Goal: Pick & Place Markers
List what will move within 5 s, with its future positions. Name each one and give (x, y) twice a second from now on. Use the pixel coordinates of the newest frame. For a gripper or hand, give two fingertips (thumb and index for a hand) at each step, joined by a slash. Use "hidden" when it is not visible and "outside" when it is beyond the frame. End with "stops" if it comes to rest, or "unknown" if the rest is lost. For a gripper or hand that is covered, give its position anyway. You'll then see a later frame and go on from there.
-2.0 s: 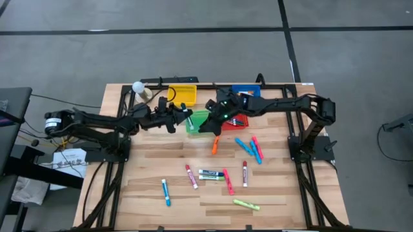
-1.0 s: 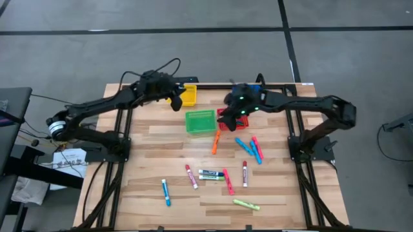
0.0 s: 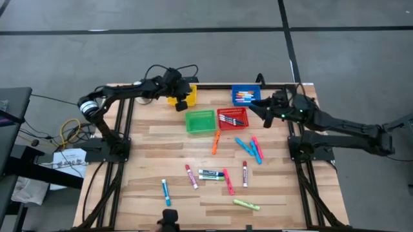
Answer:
hand on the left: (163, 229)/(161, 224) (162, 228)/(159, 220) (163, 226)/(161, 217) (164, 223)/(162, 215) (165, 221)/(163, 213) outside outside outside outside outside outside
robot's left gripper: (189, 93)/(189, 95) (184, 95)/(185, 97) (187, 94)/(187, 97) (187, 93)/(187, 97) (188, 89)/(189, 95) (188, 86)/(188, 92) (183, 94)/(185, 99) (183, 129)/(185, 132) (169, 168)/(173, 169) (158, 185)/(163, 185) (163, 191)/(168, 191)

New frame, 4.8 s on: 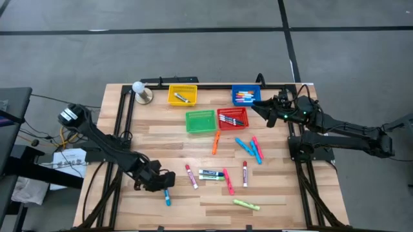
blue dry-erase marker: (166, 193) (166, 193) (165, 193) (165, 194) (167, 181) (175, 149) (177, 117) (178, 84) (185, 76) (185, 88) (183, 93)
robot's left gripper: (161, 190)/(166, 189) (163, 192)/(168, 191) (162, 193)/(167, 193) (162, 194)/(165, 193) (166, 188)/(168, 188) (178, 150)/(180, 151) (178, 116)/(180, 118) (178, 83)/(180, 85) (186, 75)/(187, 77) (185, 88)/(185, 90) (183, 94)/(184, 96)

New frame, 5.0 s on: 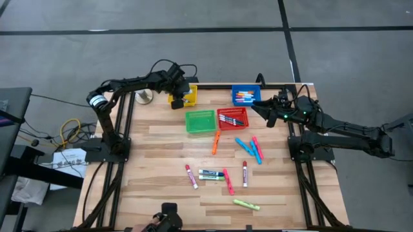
robot's left gripper: (183, 94)/(184, 96) (183, 94)/(183, 96) (183, 93)/(183, 97) (182, 90)/(183, 96) (183, 80)/(186, 86) (195, 106)/(198, 112) (199, 139)/(203, 141) (184, 151)/(190, 153) (183, 164)/(189, 164) (183, 168)/(189, 167) (186, 170)/(192, 169)

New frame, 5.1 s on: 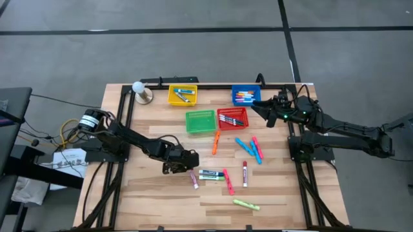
magenta dry-erase marker: (192, 177) (192, 177) (189, 177) (188, 170) (186, 139) (184, 114) (184, 101) (184, 87) (182, 91) stops
robot's left gripper: (187, 171)/(193, 170) (186, 173)/(192, 171) (187, 171)/(189, 170) (187, 167)/(189, 166) (188, 130)/(189, 131) (182, 99)/(183, 99) (184, 79)/(185, 80) (189, 79)/(190, 81) (187, 89)/(188, 91) stops

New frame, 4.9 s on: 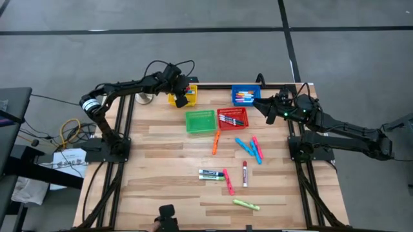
robot's left gripper: (186, 90)/(187, 93) (184, 88)/(185, 92) (185, 85)/(188, 89) (189, 126)/(191, 130) (193, 154)/(194, 158) (193, 160)/(195, 165) (183, 153)/(185, 158) (175, 147)/(177, 152) stops
robot's right gripper: (252, 102)/(254, 99) (252, 102)/(254, 99) (252, 103)/(253, 100) (251, 112)/(251, 108) (252, 131)/(250, 127) (257, 157)/(254, 153) (251, 173)/(251, 171) (246, 180)/(249, 178) (239, 181)/(244, 180) (245, 176)/(250, 175) (244, 176)/(249, 175)

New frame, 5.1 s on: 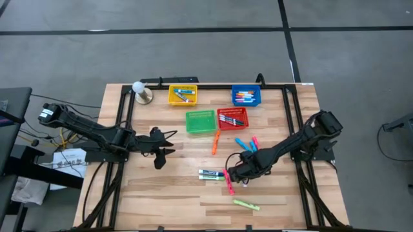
red-capped dry-erase marker: (245, 174) (245, 174) (244, 173) (223, 151) (203, 137) (195, 136) (190, 138) (186, 140) (186, 139) (187, 132) (191, 119)
robot's left gripper: (174, 146)/(175, 151) (174, 146)/(175, 151) (177, 145)/(178, 150) (184, 141)/(184, 145) (185, 132)/(183, 137) (186, 129)/(185, 133) (190, 129)/(189, 133) (189, 130)/(189, 132) (189, 131)/(189, 132) (189, 123)/(189, 125) (194, 108)/(195, 110)
robot's right gripper: (243, 177)/(248, 176) (244, 178)/(248, 178) (242, 177)/(244, 177) (220, 152)/(222, 152) (204, 140)/(204, 139) (194, 139)/(194, 138) (185, 144)/(185, 143) (185, 145)/(185, 144) (187, 150)/(188, 148) (201, 157)/(201, 153) (229, 153)/(228, 148)

